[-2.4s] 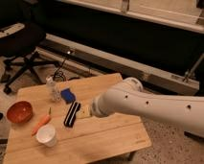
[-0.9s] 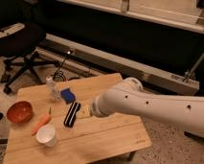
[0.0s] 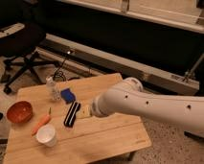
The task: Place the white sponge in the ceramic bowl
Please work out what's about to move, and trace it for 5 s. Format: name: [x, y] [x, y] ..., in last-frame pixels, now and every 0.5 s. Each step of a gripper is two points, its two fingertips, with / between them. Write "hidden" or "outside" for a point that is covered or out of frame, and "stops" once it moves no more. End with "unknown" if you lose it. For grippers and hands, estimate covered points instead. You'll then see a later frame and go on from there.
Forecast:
robot's right gripper: [78, 116]/[102, 110] [78, 116]/[102, 110] [77, 106]/[100, 98] [69, 95]/[91, 84] [64, 87]/[84, 76] [57, 88]/[76, 77] [61, 89]/[78, 79] [61, 94]/[77, 83] [60, 98]/[76, 87] [59, 100]/[74, 89] [59, 101]/[74, 90]

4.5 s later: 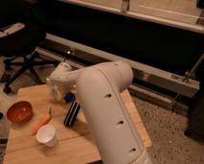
blue sponge: [68, 96] [68, 96] [67, 97] [70, 96] [70, 95] [58, 94] [47, 93] [24, 91] [16, 87] [18, 93] [21, 99]
robot's right gripper: [59, 100]/[74, 89] [59, 101]/[74, 90] [62, 101]/[72, 94] [68, 98]/[69, 97] [77, 91]/[78, 90] [72, 84]/[73, 84] [47, 91]/[49, 89] [24, 91]/[25, 89] [18, 87]/[19, 86] [17, 95]/[18, 93] [22, 99]/[23, 98]

